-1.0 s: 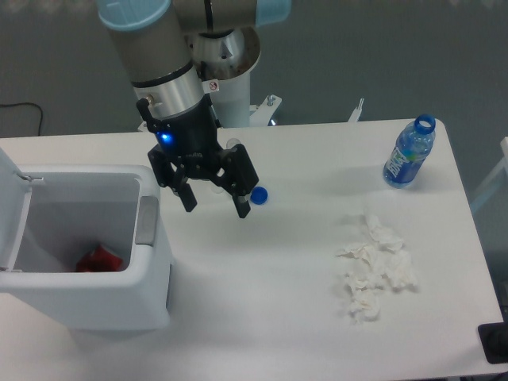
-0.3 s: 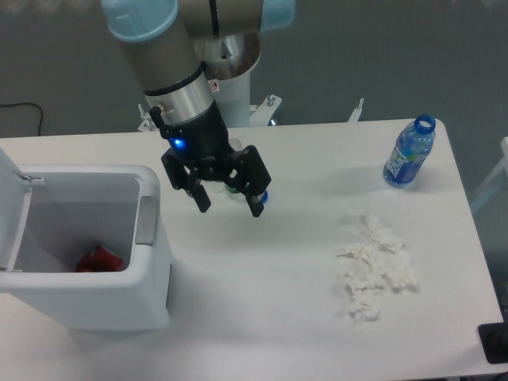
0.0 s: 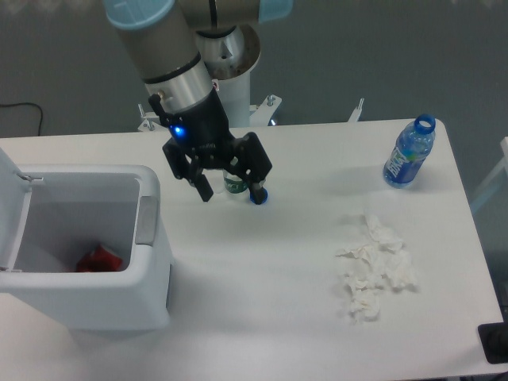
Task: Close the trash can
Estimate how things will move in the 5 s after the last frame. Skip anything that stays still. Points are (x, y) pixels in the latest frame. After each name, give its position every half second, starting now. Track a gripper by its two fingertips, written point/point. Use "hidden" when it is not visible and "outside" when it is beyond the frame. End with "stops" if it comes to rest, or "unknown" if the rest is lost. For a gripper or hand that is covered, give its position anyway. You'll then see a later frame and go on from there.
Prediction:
white trash can lid: (6, 206) (6, 206) (6, 206) (6, 206) (6, 206) (6, 206) (6, 206) (7, 205) (8, 198) (16, 197) (37, 206)
gripper: (258, 202)/(210, 200) (241, 159)/(195, 161) (173, 133)/(130, 132) (75, 119)/(29, 109) outside outside outside outside outside (9, 179)/outside (56, 194)/(3, 190)

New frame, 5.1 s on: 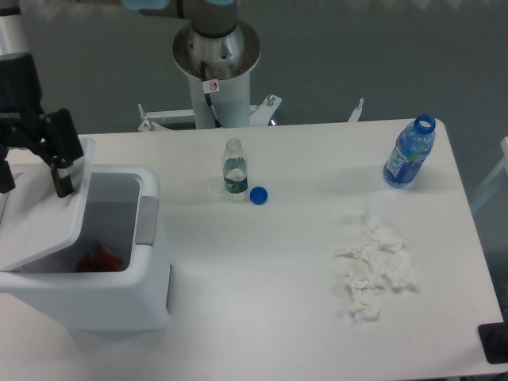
white trash can lid: (41, 208) (48, 212) (54, 217) (60, 220) (64, 221) stops
gripper: (67, 196)/(12, 192) (100, 202)/(45, 203) (128, 210)/(71, 214) (151, 219)/(94, 224) (154, 225)/(99, 229) (158, 227)/(104, 230) (159, 230)/(106, 231) (163, 231)/(111, 232) (163, 229)/(111, 230) (167, 225)/(114, 227) (275, 217)/(219, 225)

